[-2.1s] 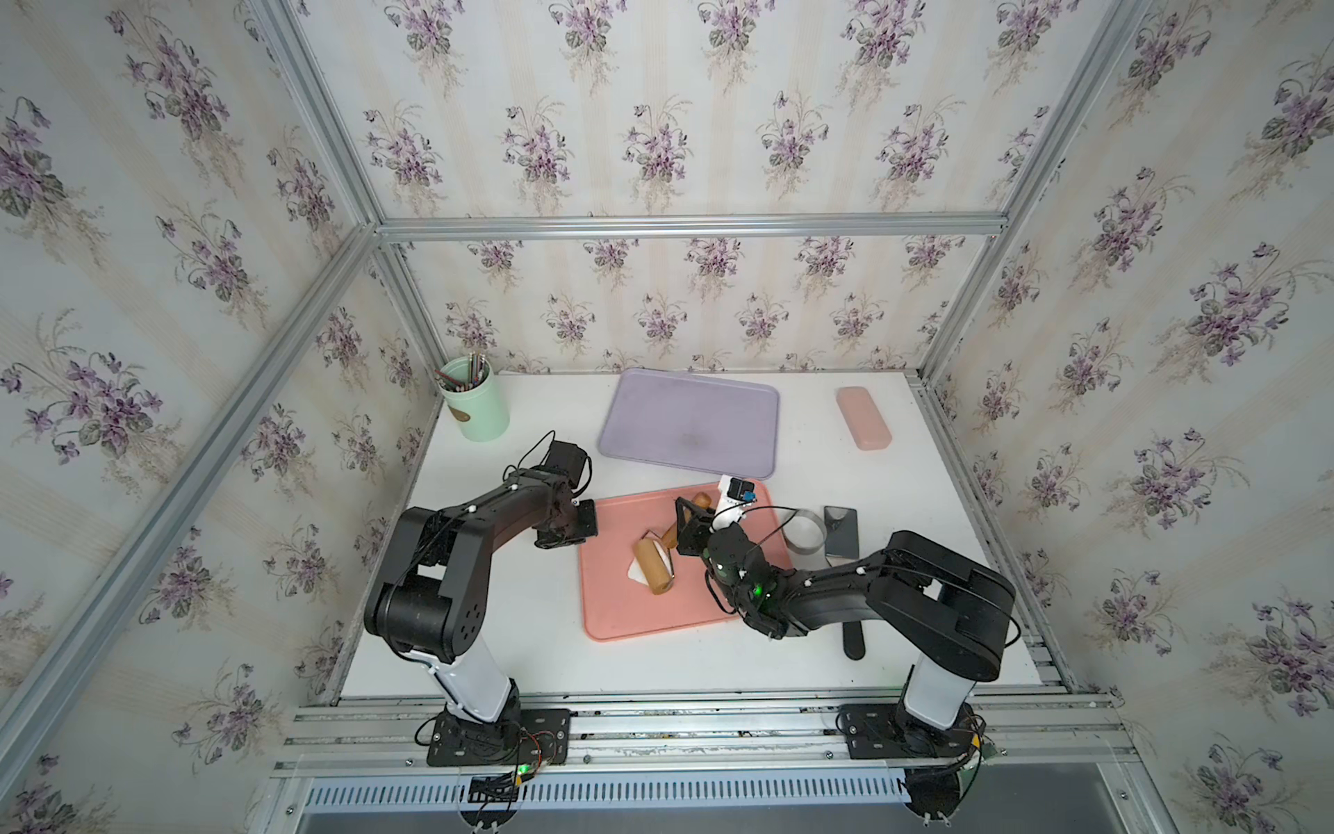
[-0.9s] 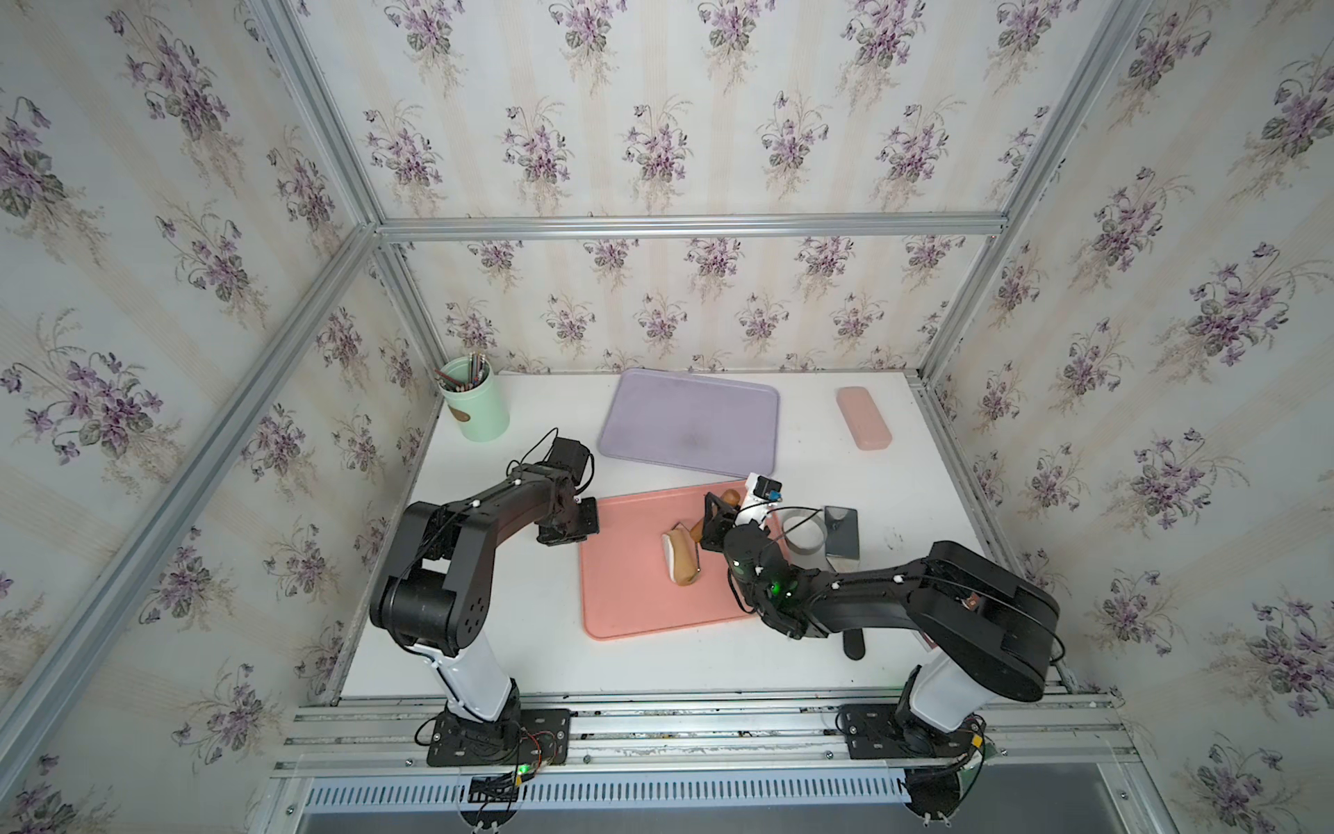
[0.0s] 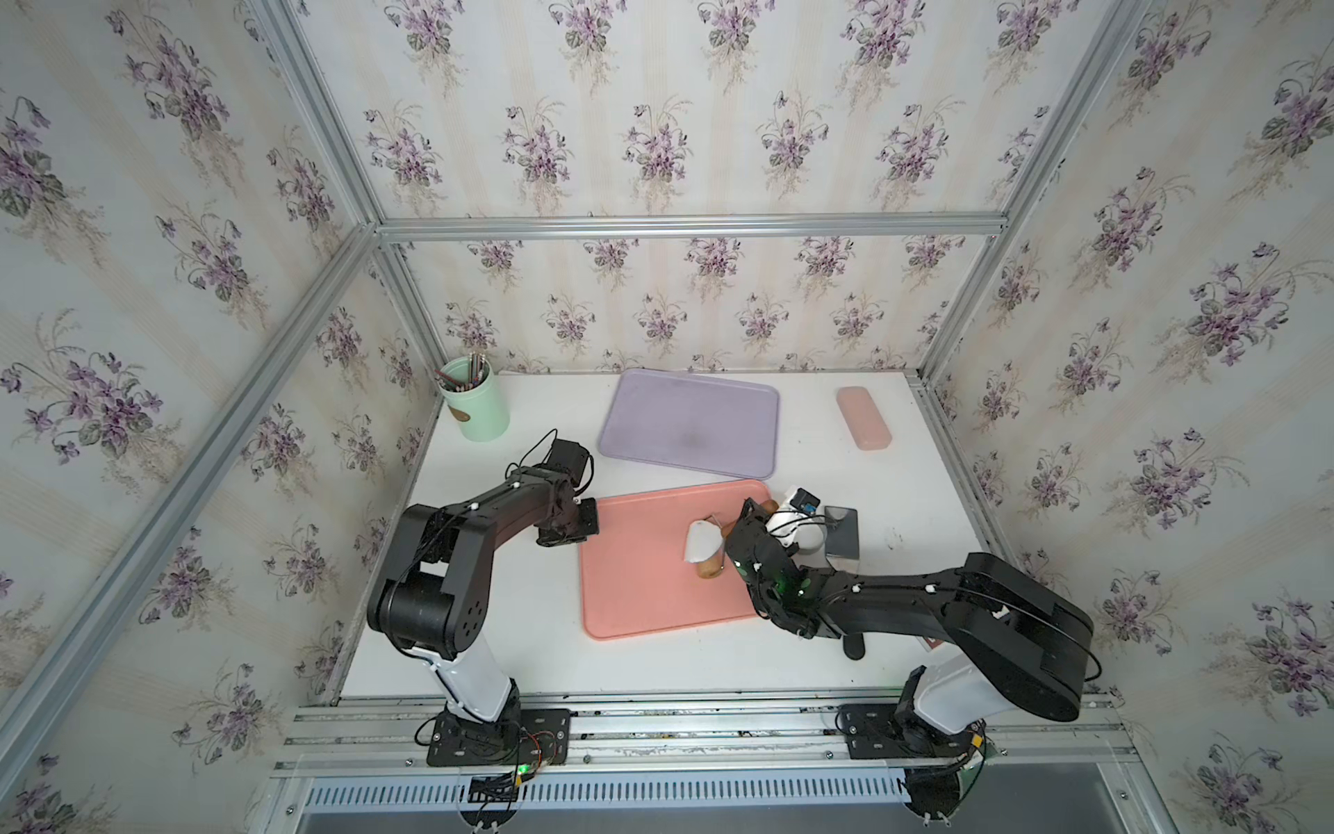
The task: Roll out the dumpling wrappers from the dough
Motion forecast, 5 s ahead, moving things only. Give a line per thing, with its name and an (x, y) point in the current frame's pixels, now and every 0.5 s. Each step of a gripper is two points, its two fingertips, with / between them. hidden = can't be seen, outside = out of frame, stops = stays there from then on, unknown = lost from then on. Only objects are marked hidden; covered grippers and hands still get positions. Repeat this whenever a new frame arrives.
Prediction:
wooden dough roller: (725, 546) (742, 544) (736, 536) (727, 530) (761, 521) (746, 523) (719, 532) (732, 519) (765, 504) (760, 502) (742, 505)
white dough: (702, 544) (713, 548) (709, 542) hidden (734, 528) (730, 532) stops
robot's right gripper: (752, 506)/(765, 514) (739, 497)/(755, 499) (714, 484)/(730, 482) (702, 476)/(719, 472) (759, 471)/(775, 471) (750, 475)/(764, 475) (701, 500)/(713, 500) (750, 459)/(762, 461) (778, 455)/(790, 458) (763, 445)/(776, 447) (740, 463)/(753, 464)

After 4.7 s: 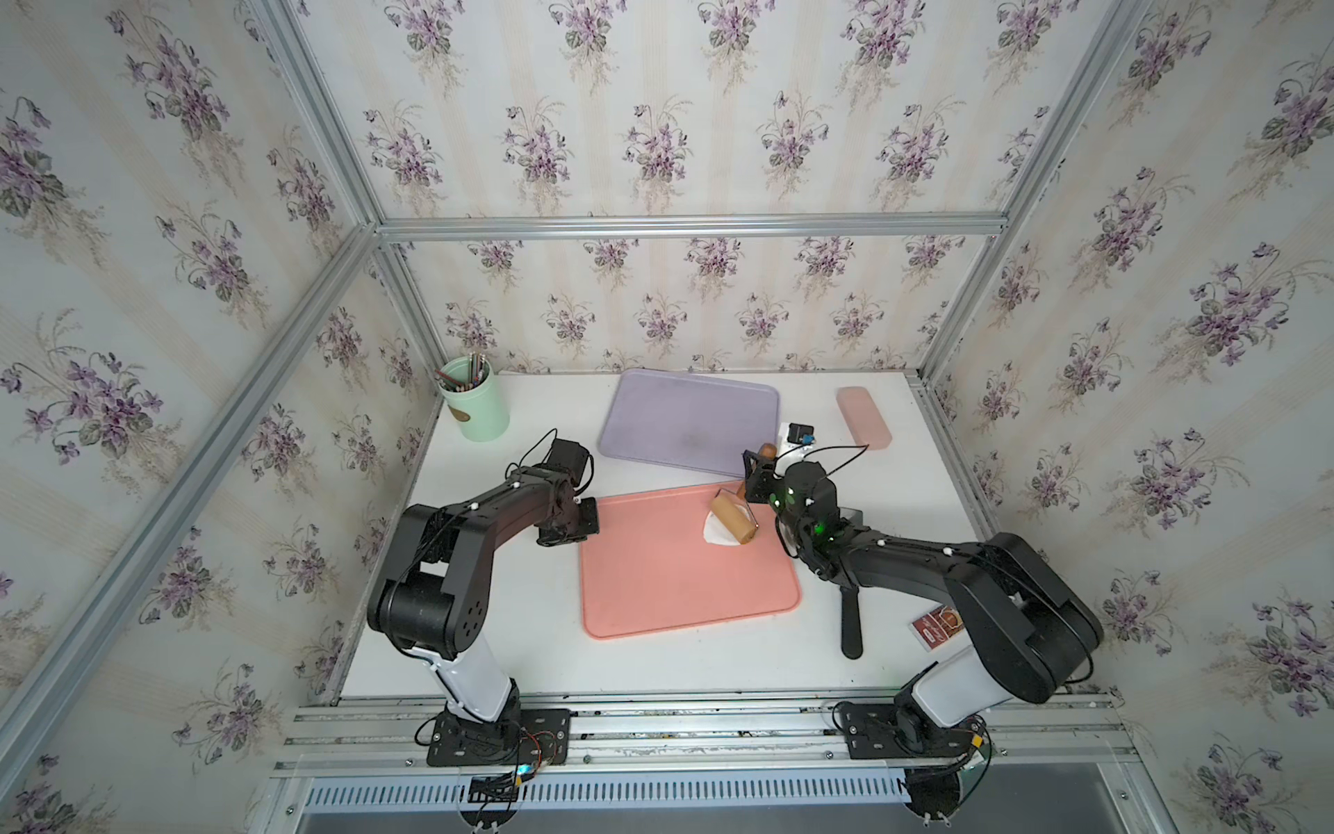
robot's right gripper: (746, 452)/(759, 453) (725, 470)/(738, 470) (748, 454)/(760, 456) (717, 478)/(729, 479) (742, 463)/(754, 465) (710, 485)/(720, 485) (733, 448)/(744, 450) (781, 448)/(793, 453) (734, 453)/(745, 455) (783, 459)/(793, 464) (730, 458)/(742, 460)

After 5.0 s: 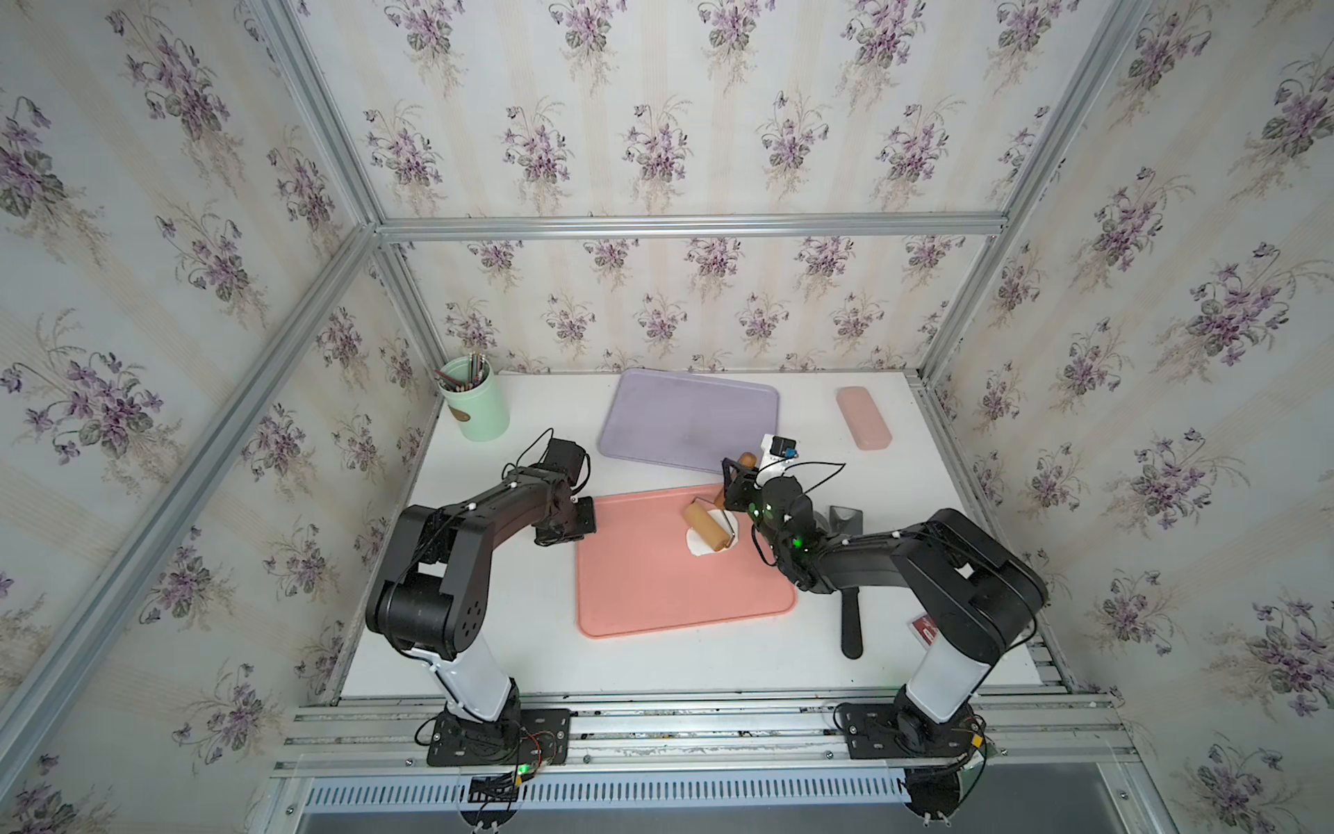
wooden dough roller: (719, 511) (767, 505) (736, 512) (712, 529) (725, 521) stops
robot's right gripper: (727, 460)/(740, 462) (792, 460)/(803, 466) (744, 462)/(756, 465) (719, 477)/(729, 479) (749, 467)/(760, 470) (755, 459)/(765, 462) (737, 475)/(748, 477) (751, 459)/(762, 461) (716, 477)/(727, 478) (744, 464)/(756, 467) (759, 451)/(770, 454)

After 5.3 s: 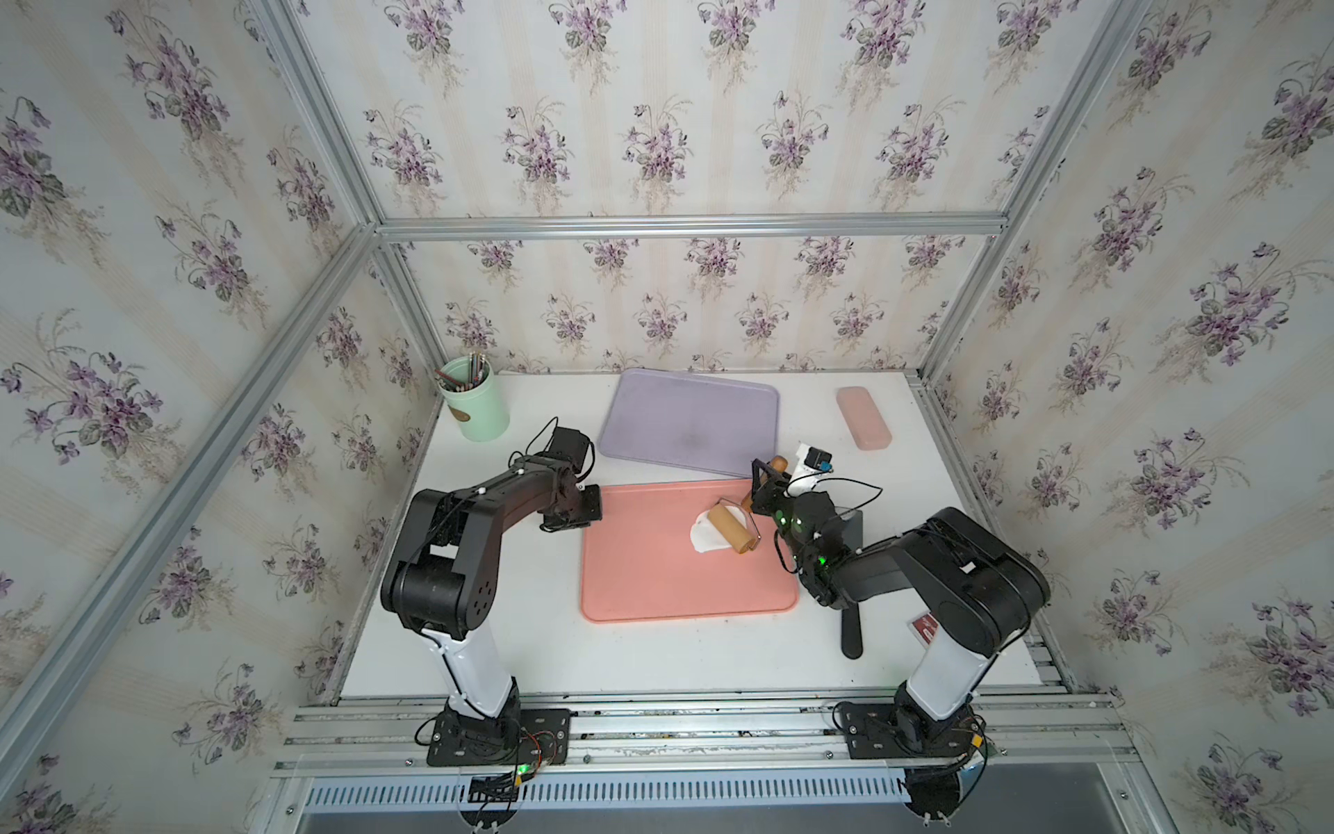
wooden dough roller: (744, 513) (735, 515) (730, 517) (724, 519) (721, 519) (735, 507) (713, 527) (737, 507) (731, 510) (729, 520) (746, 498)
robot's right gripper: (754, 465)/(766, 468) (751, 458)/(762, 461) (735, 468)/(747, 469) (762, 446)/(773, 449) (725, 470)/(737, 472) (755, 454)/(766, 457) (720, 473)/(730, 476) (750, 457)/(760, 461) (754, 454)/(764, 459) (735, 469)/(746, 473) (762, 452)/(772, 457)

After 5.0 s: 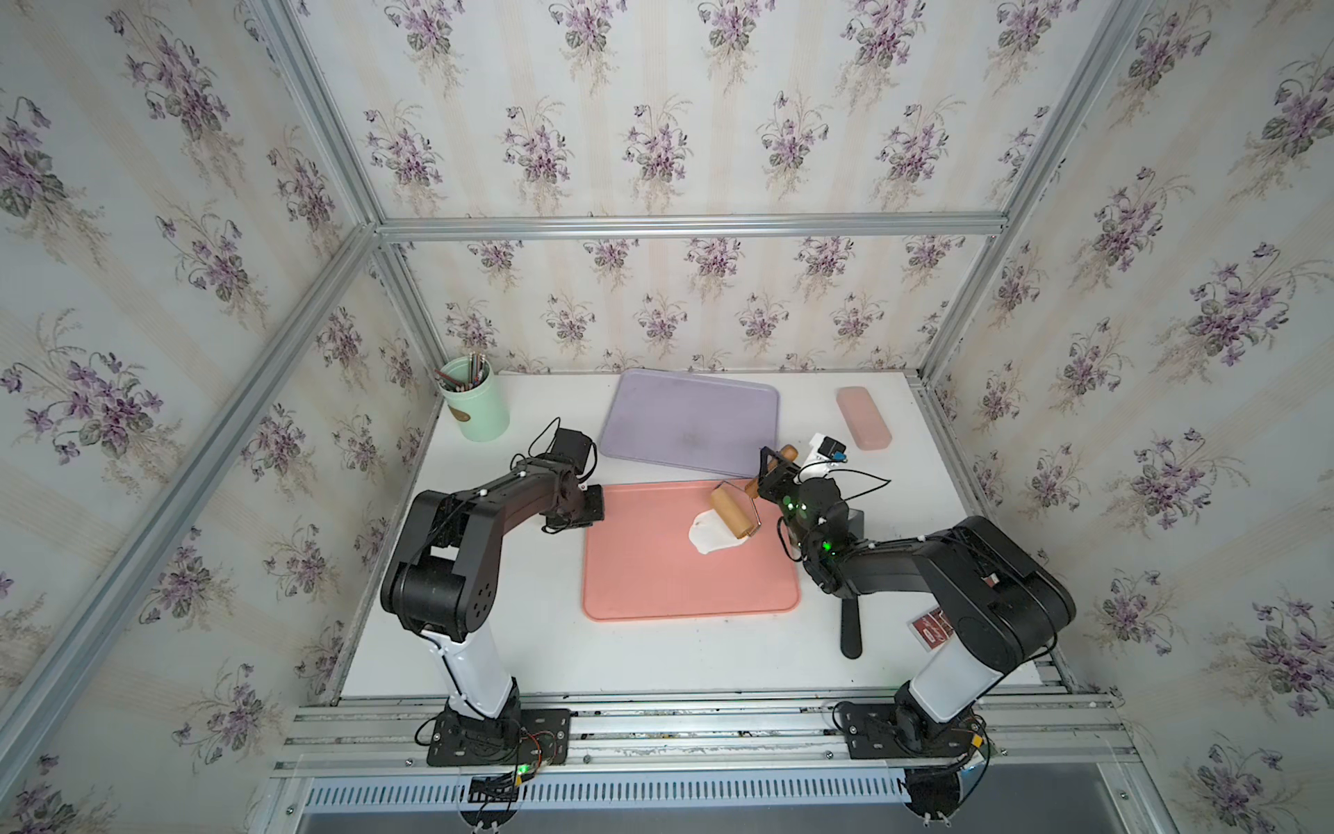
wooden dough roller: (746, 498) (747, 500) (752, 501) (748, 511) (743, 515) (729, 533) (749, 506) (735, 520) (730, 527) (731, 534) (752, 523)
robot's right gripper: (763, 450)/(773, 455) (726, 473)/(737, 476) (777, 452)/(787, 457) (741, 474)/(752, 477) (759, 456)/(769, 461) (725, 482)/(735, 485) (769, 449)/(780, 453) (745, 471)/(757, 474) (760, 464)/(773, 468) (751, 473)/(762, 477) (786, 460)/(796, 467)

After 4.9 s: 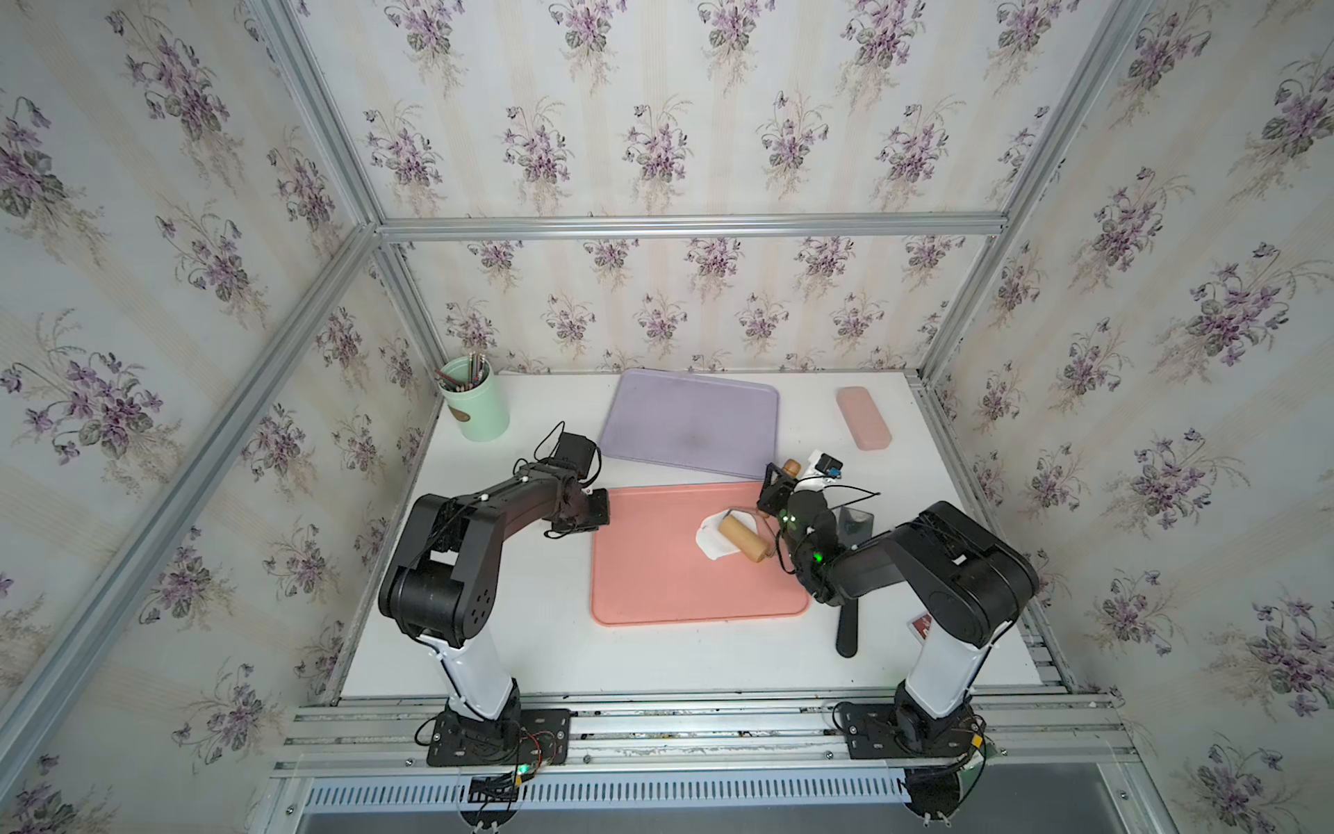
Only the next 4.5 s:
wooden dough roller: (755, 521) (736, 532) (736, 532) (736, 536) (732, 538) (758, 521) (750, 509) (789, 467) (828, 467) (837, 471)
robot's right gripper: (774, 466)/(784, 471) (748, 471)/(759, 476) (751, 472)/(762, 477) (747, 476)/(759, 480) (761, 471)/(772, 477) (786, 462)/(798, 469) (753, 466)/(764, 470) (806, 415)/(816, 422) (866, 423)/(875, 433) (870, 435)/(876, 446)

